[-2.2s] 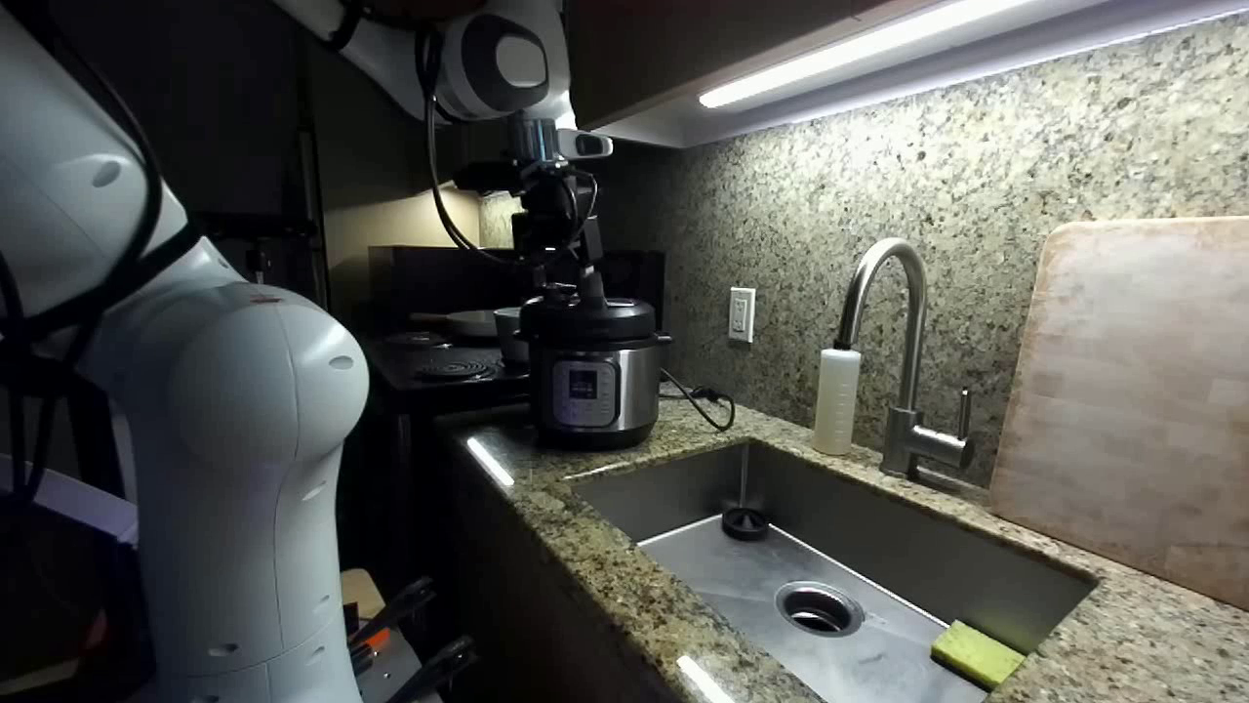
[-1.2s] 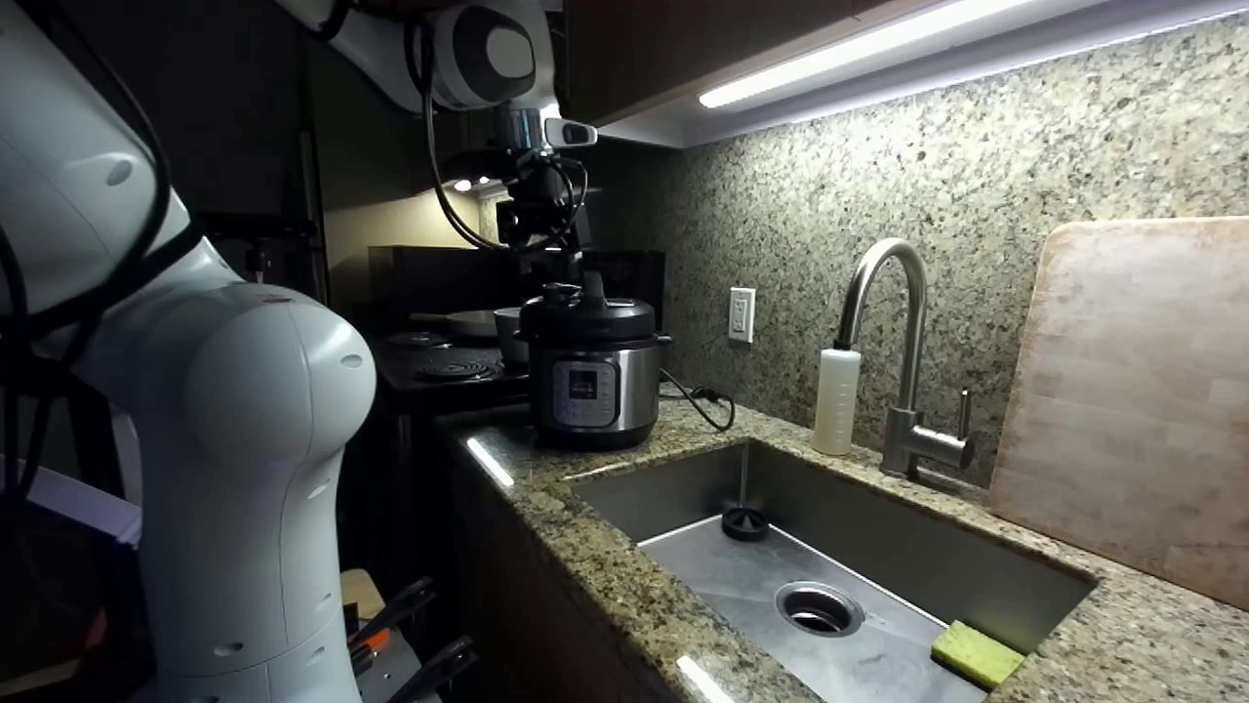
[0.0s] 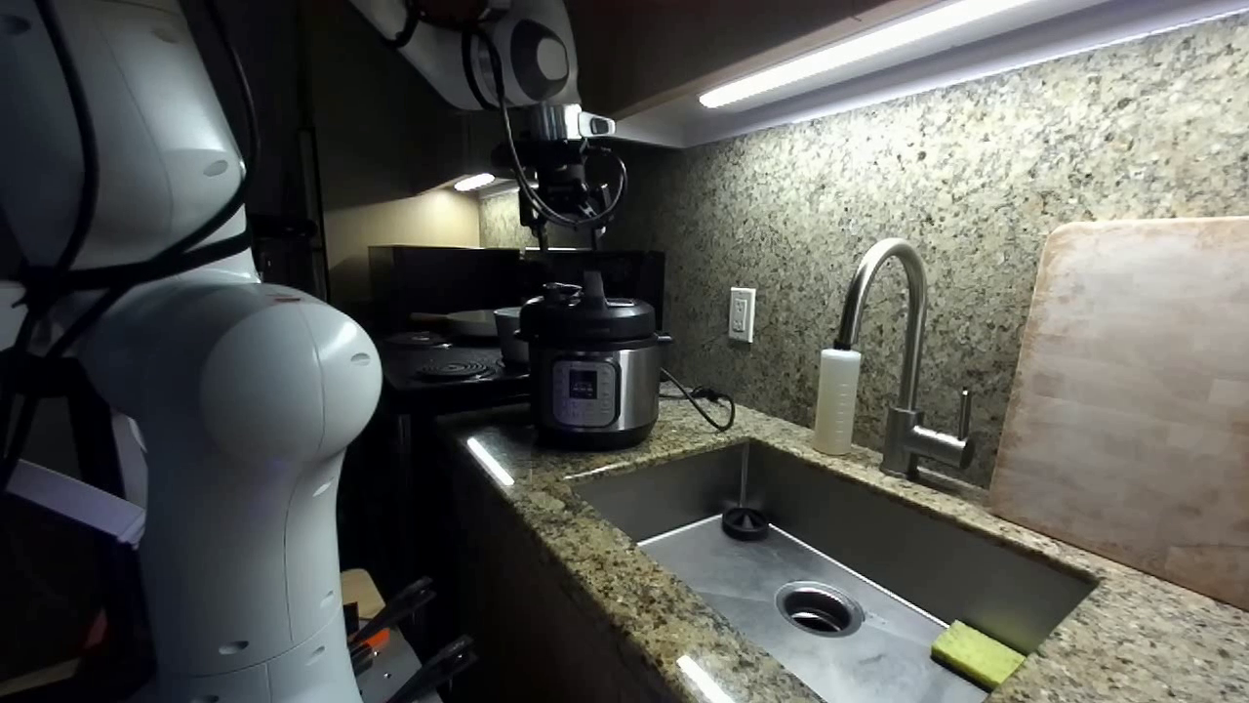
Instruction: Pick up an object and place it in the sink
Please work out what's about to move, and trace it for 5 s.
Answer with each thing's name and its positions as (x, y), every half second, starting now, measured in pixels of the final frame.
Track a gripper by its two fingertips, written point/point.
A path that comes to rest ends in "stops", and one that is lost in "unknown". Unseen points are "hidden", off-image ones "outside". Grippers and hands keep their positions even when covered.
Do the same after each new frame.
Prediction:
gripper: (596, 251)/(549, 251) (625, 258)/(578, 258) (618, 273)/(570, 272) (615, 289)/(566, 287) (600, 297)/(568, 295) (598, 297)/(579, 296) (596, 291)/(577, 290) (587, 254)/(568, 253) (575, 245)/(564, 244) (588, 249)/(553, 247) (604, 259)/(556, 255)

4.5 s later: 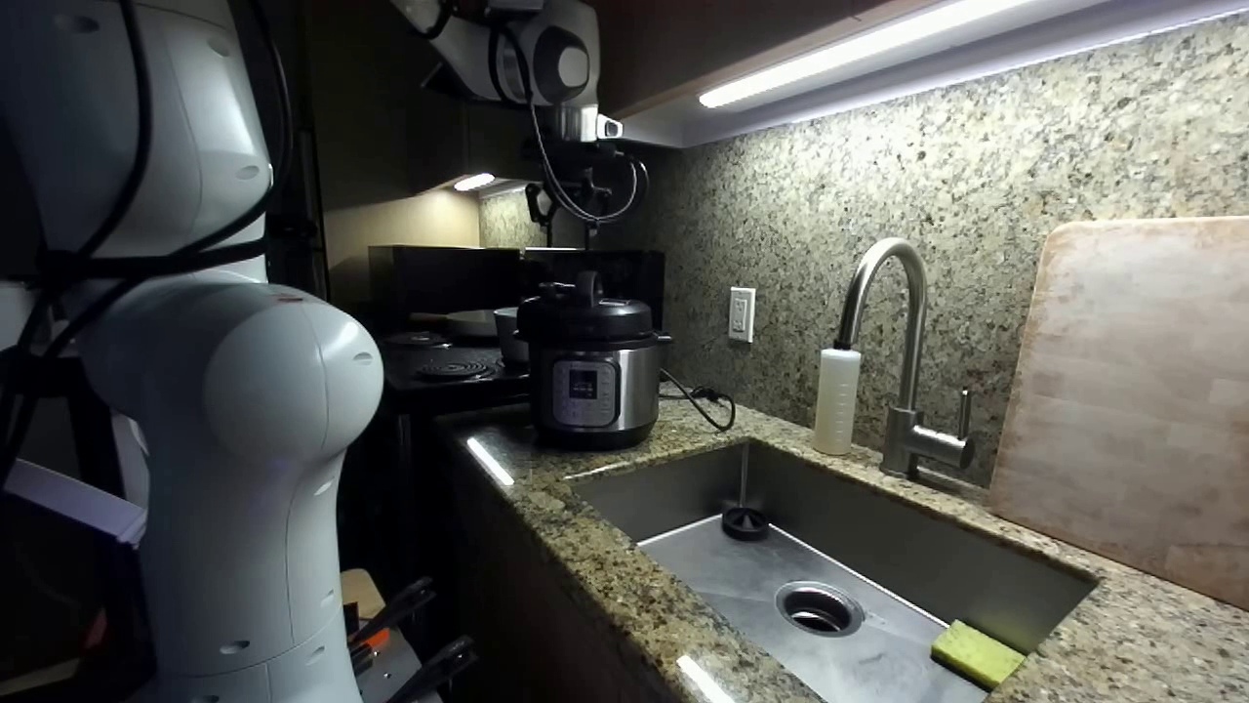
black pressure cooker lid: (584, 316) (584, 316) (584, 316) (584, 316) (584, 316) (583, 313) (582, 305) (582, 295) (586, 283) (592, 271) (603, 267)
gripper: (587, 249)/(554, 247) (603, 258)/(555, 254) (604, 272)/(562, 268) (597, 287)/(567, 284) (595, 288)/(580, 286) (594, 285)/(578, 283) (592, 278)/(577, 276) (590, 267)/(574, 265) (592, 253)/(576, 251) (593, 238)/(577, 237) (612, 236)/(596, 235)

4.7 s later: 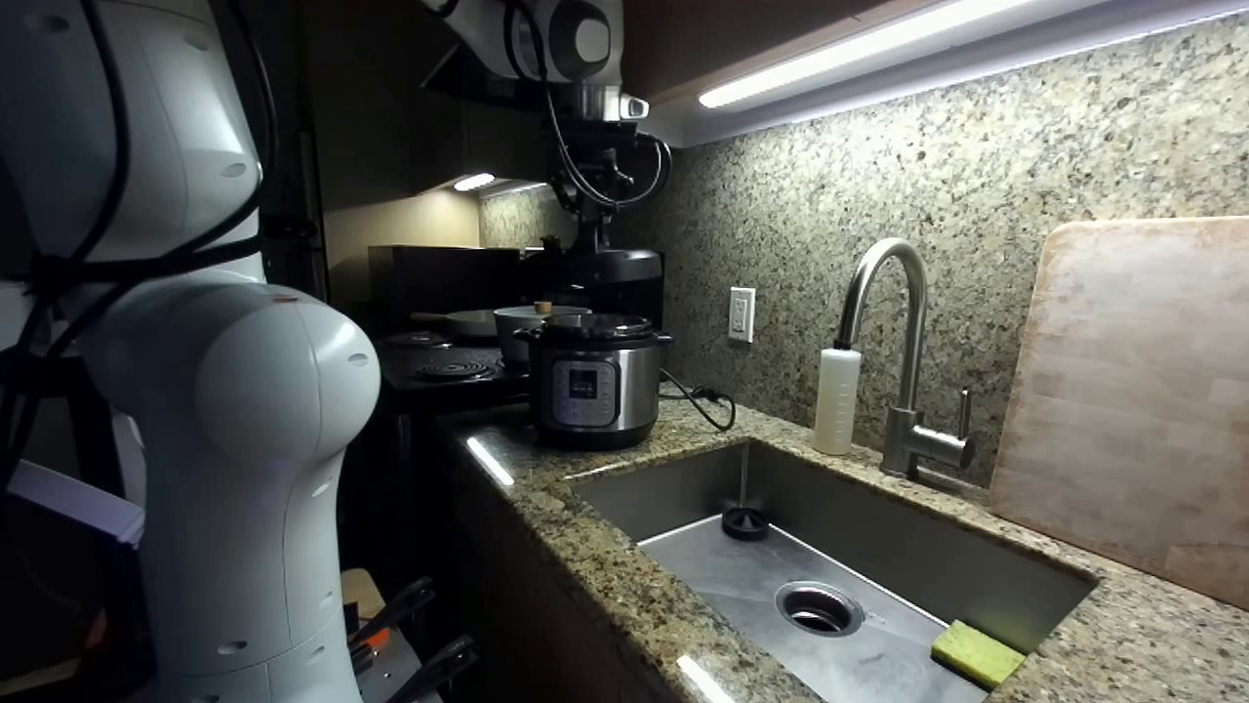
black pressure cooker lid: (595, 266) (609, 268) (623, 271) (637, 275) (649, 285) (649, 300) (642, 321) (643, 347) (648, 371) (664, 383) (686, 397)
gripper: (601, 237)/(585, 236) (621, 237)/(604, 235) (630, 237)/(613, 235) (644, 243)/(627, 240) (659, 251)/(643, 247) (657, 263)/(641, 259) (650, 285)/(637, 279) (650, 312)/(639, 306) (658, 336)/(649, 329) (674, 349)/(665, 342) (700, 364)/(690, 357)

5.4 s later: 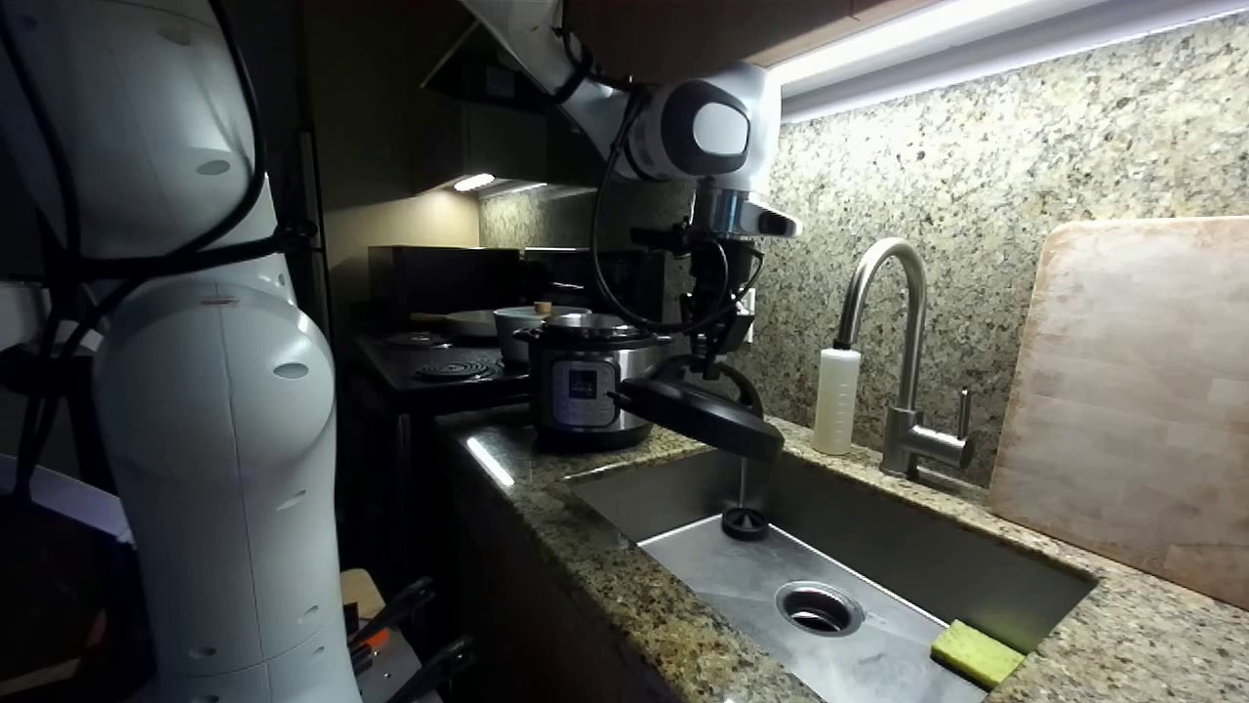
black pressure cooker lid: (701, 412) (713, 429) (726, 450) (731, 471) (734, 483) (738, 494) (740, 501) (740, 502) (740, 502) (749, 501) (761, 501)
gripper: (710, 380)/(699, 374) (724, 398)/(711, 391) (735, 418)/(722, 411) (741, 441)/(728, 434) (747, 463)/(733, 455) stops

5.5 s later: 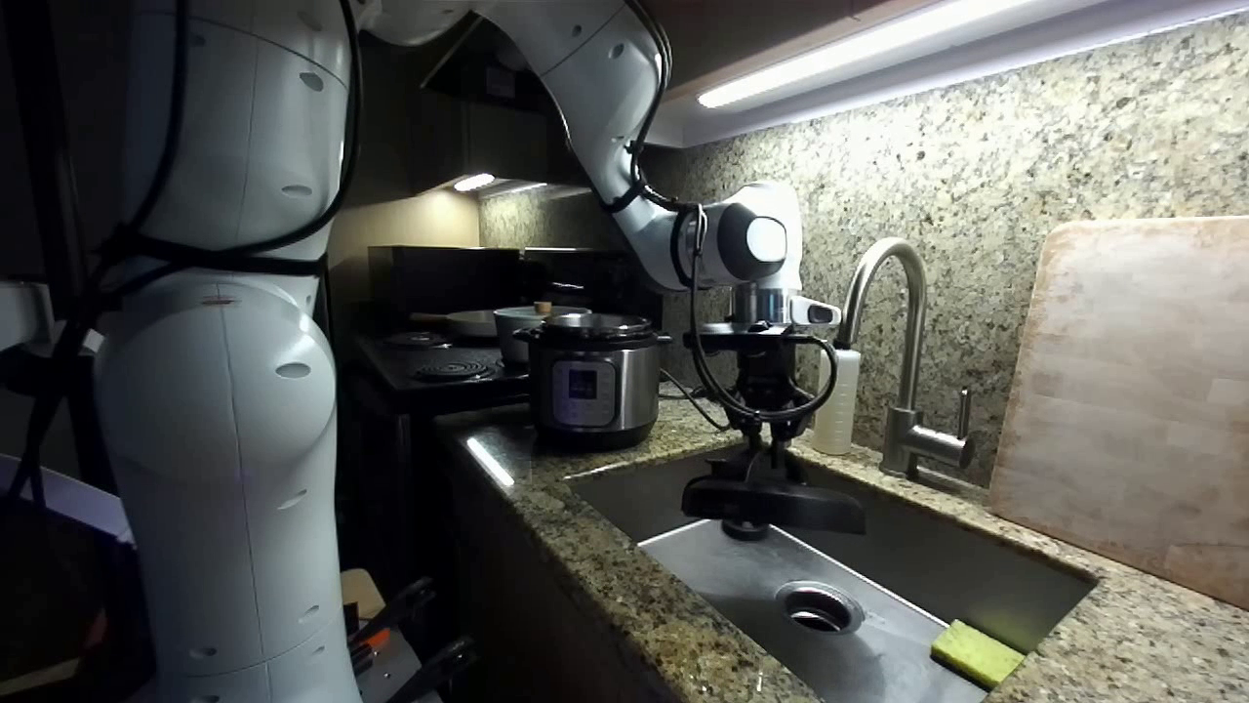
black pressure cooker lid: (773, 500) (786, 500) (794, 502) (797, 503) (797, 514) (810, 568) (829, 621) stops
gripper: (777, 468)/(758, 464) (792, 467)/(772, 466) (798, 466)/(777, 466) (801, 468)/(779, 468) (804, 469)/(782, 470) (813, 455)/(793, 456) (828, 443)/(788, 447) (842, 434)/(773, 440) (836, 435)/(768, 441) (726, 449)/(663, 453) (729, 448)/(666, 452)

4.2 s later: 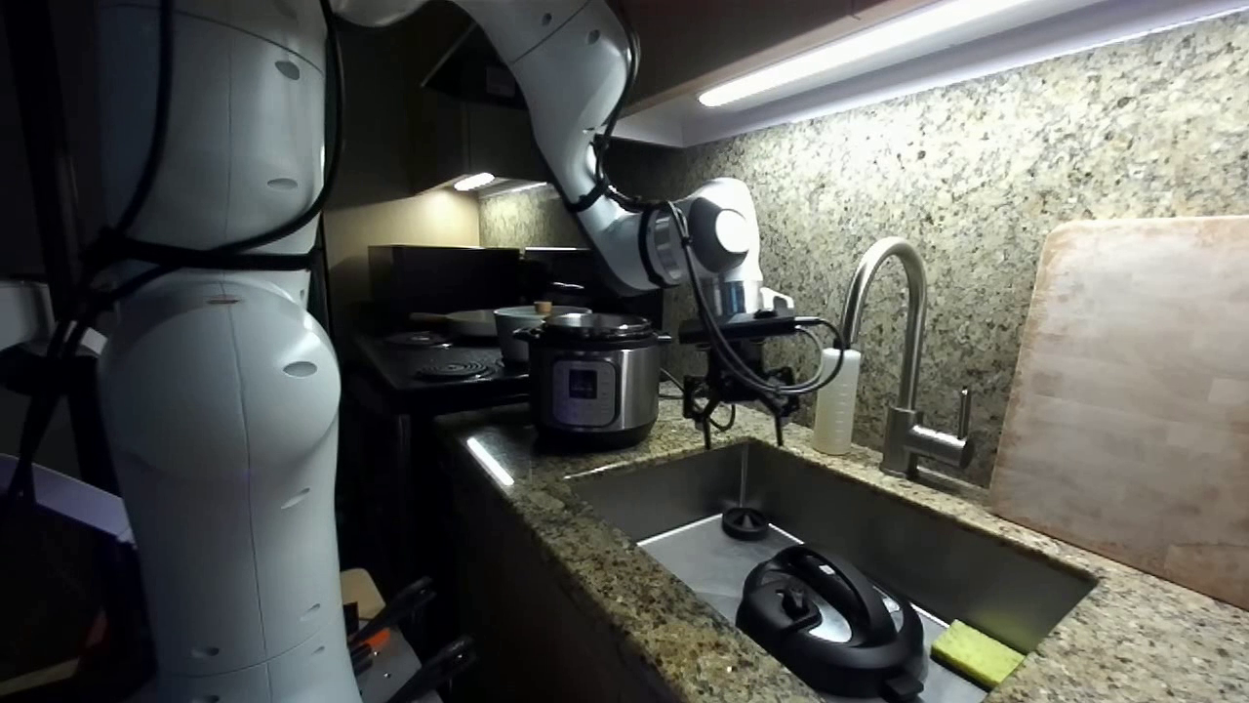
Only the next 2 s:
gripper: (782, 445)/(717, 449) (729, 448)/(665, 452) stops

